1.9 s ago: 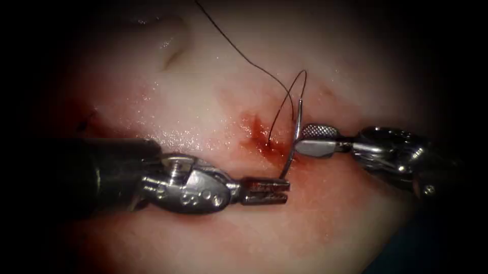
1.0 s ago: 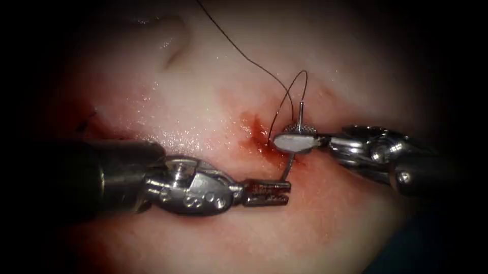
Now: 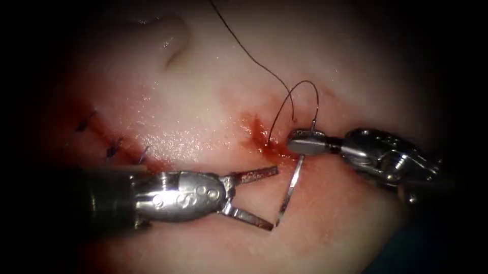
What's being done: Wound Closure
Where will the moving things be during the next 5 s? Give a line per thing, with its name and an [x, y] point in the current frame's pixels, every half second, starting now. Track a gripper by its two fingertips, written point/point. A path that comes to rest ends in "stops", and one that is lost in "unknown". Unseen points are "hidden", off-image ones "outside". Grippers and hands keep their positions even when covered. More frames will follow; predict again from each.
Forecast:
curved suture needle: [297, 173] [303, 160] [310, 156] [310, 155] [310, 154] [310, 152] [311, 150] [313, 146] [311, 129] [303, 117] [296, 116]
dark suture thread: [277, 79] [281, 80] [282, 81] [272, 78] [252, 77] [247, 78] [249, 74] [252, 76] [241, 80] [245, 79] [240, 81]
left gripper: [278, 170]/[272, 228] [270, 172]/[269, 182] [267, 158]/[266, 163] [276, 148]/[274, 155] [285, 142]/[283, 148] [285, 142]/[282, 150] [287, 136]/[285, 149] [283, 136]/[279, 151] [279, 139]/[276, 153] [277, 138]/[273, 153] [274, 138]/[270, 155]
right gripper: [290, 135]/[287, 145] [299, 122]/[296, 133] [305, 120]/[302, 130] [305, 119]/[302, 130] [304, 117]/[301, 129] [305, 115]/[302, 126] [308, 111]/[304, 122] [310, 105]/[306, 117] [312, 88]/[308, 99] [306, 79]/[301, 90] [298, 78]/[292, 89]

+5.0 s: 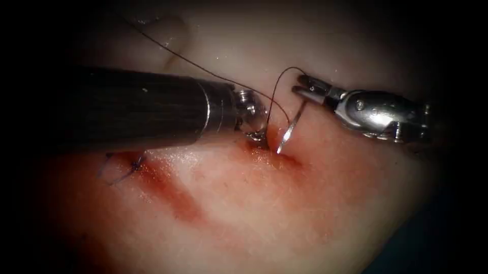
curved suture needle: [296, 116] [293, 121] [292, 134] [288, 135] [288, 136] [286, 136] [286, 138] [286, 140] [285, 143] [283, 145] [281, 145]
dark suture thread: [240, 81] [237, 82] [246, 80] [241, 79] [261, 79] [248, 80] [249, 79] [254, 79] [258, 78] stops
left gripper: [274, 138]/[270, 155] [274, 135]/[270, 154] [274, 135]/[269, 153] [273, 132]/[267, 151] [272, 120]/[266, 150] [264, 179]/[258, 210] [263, 196]/[257, 225] [262, 202]/[256, 230] [261, 208]/[255, 234] [257, 209]/[251, 234] [255, 210]/[250, 233]
right gripper: [298, 78]/[292, 89] [294, 87]/[288, 98] [294, 101]/[289, 113] [289, 104]/[283, 115] [289, 103]/[284, 115] [287, 102]/[282, 114] [286, 103]/[282, 115] [286, 105]/[281, 116] [285, 107]/[280, 118] [282, 109]/[277, 120] [278, 111]/[275, 121]

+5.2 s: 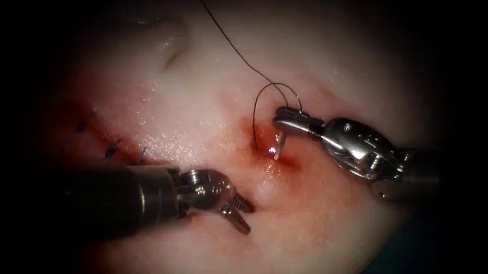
curved suture needle: [280, 145] [279, 147] [277, 150] [273, 157] [266, 185] [273, 170] [277, 166] [279, 165] [274, 166] [269, 174] [262, 210]
dark suture thread: [260, 78] [259, 78] [258, 78] [255, 82] [258, 90] [261, 87] [263, 86] [257, 82] [255, 82] [257, 86] [267, 98]
left gripper: [254, 210]/[249, 233] [252, 212]/[246, 231] [249, 213]/[244, 231] [248, 215]/[242, 233] [246, 213]/[241, 231] [242, 207]/[236, 226] [257, 187]/[249, 212] [272, 188]/[264, 214] [281, 196]/[274, 214] [289, 208]/[284, 219] [292, 239]/[289, 250]
right gripper: [277, 112]/[273, 122] [273, 115]/[270, 125] [269, 119]/[266, 129] [263, 127]/[260, 136] [256, 150]/[254, 158] [294, 142]/[287, 165] [310, 155]/[306, 184] [306, 160]/[303, 189] [303, 161]/[299, 191] stops

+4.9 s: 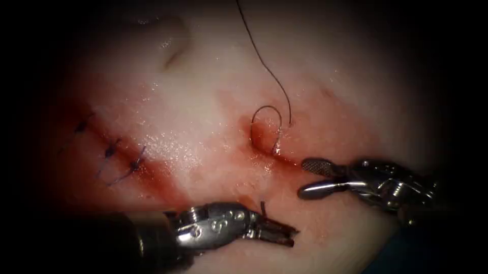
curved suture needle: [266, 202] [246, 241] [242, 196] [246, 123] [217, 110] [208, 108] [207, 107] [220, 122] [179, 92] [170, 83] [170, 83]
dark suture thread: [267, 95] [268, 107] [272, 109] [281, 110] [272, 107] [269, 107] [268, 107] [263, 151] [258, 127] [268, 109] [260, 125]
left gripper: [296, 231]/[293, 244] [279, 269]/[274, 273] [273, 229]/[269, 238] [279, 161]/[277, 179] [246, 147]/[244, 164] [236, 143]/[233, 161] [233, 142]/[231, 158] [231, 153]/[229, 169] [187, 118]/[185, 133] [177, 108]/[175, 124] [176, 109]/[174, 124]
right gripper: [302, 164]/[298, 193] [301, 165]/[297, 195] [299, 166]/[296, 196] [297, 167]/[292, 197] [281, 183]/[278, 219] [271, 169]/[265, 203] [258, 190]/[256, 197] [225, 252]/[223, 260] [268, 221]/[264, 259] [259, 200]/[257, 214] [246, 227]/[244, 233]

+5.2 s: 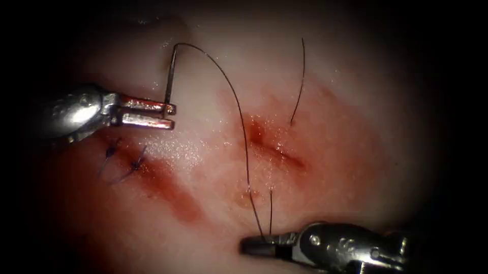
curved suture needle: [169, 84] [160, 80] [156, 78] [161, 82] [167, 87] [167, 88] [167, 88] [168, 93] [171, 109] [163, 84] [158, 69]
dark suture thread: [254, 134] [265, 120] [263, 119] [267, 120] [272, 122] [270, 122] [267, 116] [266, 109] [262, 117] [257, 131] [254, 141]
left gripper: [175, 110]/[174, 125] [165, 105]/[164, 120] [161, 103]/[159, 117] [168, 107]/[166, 122] [174, 112]/[172, 126] [174, 113]/[172, 127] [174, 113]/[172, 127] [173, 117]/[171, 131] [168, 122]/[164, 140] [164, 69]/[161, 115] [185, 45]/[180, 102]
right gripper: [242, 243]/[240, 249] [281, 209]/[276, 256] [343, 134]/[330, 170] [318, 117]/[310, 139] [292, 100]/[289, 109] [298, 108]/[295, 115] [308, 98]/[305, 105] [328, 85]/[319, 116] [357, 103]/[350, 138] [340, 114]/[332, 149] [327, 122]/[319, 157]

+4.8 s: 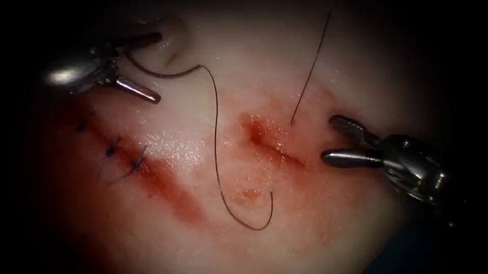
curved suture needle: [158, 69] [158, 69] [160, 71] [157, 77] [170, 82] [191, 90] [207, 105] [210, 106] [194, 114] [177, 123] [167, 128]
dark suture thread: [255, 140] [254, 141] [258, 140] [262, 139] [273, 143] [284, 146] [287, 145] [291, 142] [288, 141] [285, 141] [283, 140]
left gripper: [162, 37]/[159, 100] [207, 55]/[200, 102] [222, 70]/[217, 94] [216, 80]/[215, 89] [239, 88]/[238, 97] [269, 101]/[267, 109] [284, 128]/[282, 136] [278, 144]/[276, 151] [273, 146]/[271, 154] [267, 148]/[266, 157] [264, 149]/[262, 158]
right gripper: [330, 121]/[322, 156] [325, 122]/[316, 158] [322, 124]/[314, 160] [318, 129]/[310, 165] [291, 144]/[286, 166] [261, 157]/[259, 163] [247, 146]/[243, 159] [262, 114]/[247, 156] [259, 115]/[249, 155] [256, 116]/[251, 153] [254, 117]/[252, 151]

